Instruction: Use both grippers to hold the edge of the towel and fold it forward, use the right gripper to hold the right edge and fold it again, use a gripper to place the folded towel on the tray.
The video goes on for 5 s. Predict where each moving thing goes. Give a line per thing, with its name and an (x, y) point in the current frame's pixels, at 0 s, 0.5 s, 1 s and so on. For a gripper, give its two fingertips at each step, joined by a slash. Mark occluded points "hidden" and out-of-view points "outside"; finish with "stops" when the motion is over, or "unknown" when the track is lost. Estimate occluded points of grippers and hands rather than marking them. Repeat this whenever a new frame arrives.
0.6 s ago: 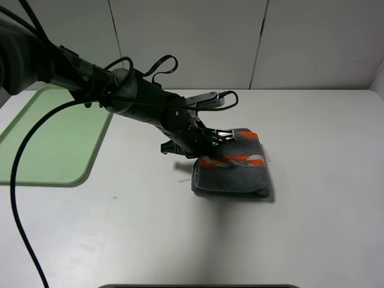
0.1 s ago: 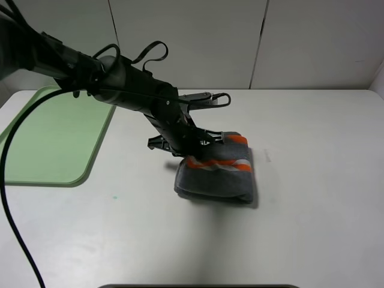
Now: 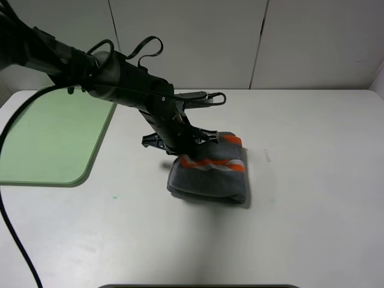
grey towel with orange and white stripes: (208, 167) (167, 154) (127, 142) (88, 130) (60, 130) (47, 132) (44, 135) (43, 138) stops
left gripper: (187, 160)/(193, 158) (148, 144)/(154, 143) (110, 128)/(116, 127) (72, 114)/(78, 113) (44, 115)/(50, 114) (31, 116)/(37, 116) (20, 117)/(42, 118) (9, 117)/(51, 120) (3, 119)/(30, 122) outside outside

